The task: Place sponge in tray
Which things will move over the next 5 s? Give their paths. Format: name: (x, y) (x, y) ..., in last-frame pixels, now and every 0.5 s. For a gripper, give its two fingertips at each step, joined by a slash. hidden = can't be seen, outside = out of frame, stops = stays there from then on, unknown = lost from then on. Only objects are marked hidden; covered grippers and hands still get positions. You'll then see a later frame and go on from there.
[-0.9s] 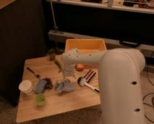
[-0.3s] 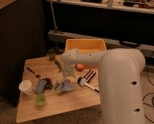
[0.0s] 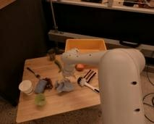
blue sponge: (41, 86) (41, 86) (41, 86) (41, 86) (41, 86) (41, 86) (41, 86) (41, 86) (41, 86) (38, 88) (36, 89)
grey cloth: (64, 86) (64, 86) (64, 86) (64, 90) stops
robot's right gripper: (58, 83)/(72, 78) (58, 83)/(72, 78) (58, 83)/(72, 78) (54, 79)/(68, 75) (43, 76)/(57, 72) (37, 81)/(50, 77) (36, 84)/(49, 80) (35, 85)/(48, 81) (33, 86)/(46, 82) (36, 86)/(44, 83) (36, 87)/(44, 84)

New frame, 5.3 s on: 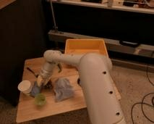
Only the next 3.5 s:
blue sponge: (36, 89) (37, 89) (41, 82) (49, 67) (61, 52) (74, 48) (80, 50) hidden
robot's right gripper: (37, 86)/(43, 84) (40, 85)/(41, 85) (46, 77)/(47, 77) (57, 61)/(58, 61) (67, 49)/(67, 49) (80, 47)/(84, 49) (78, 48)/(90, 52) (78, 48)/(90, 53)

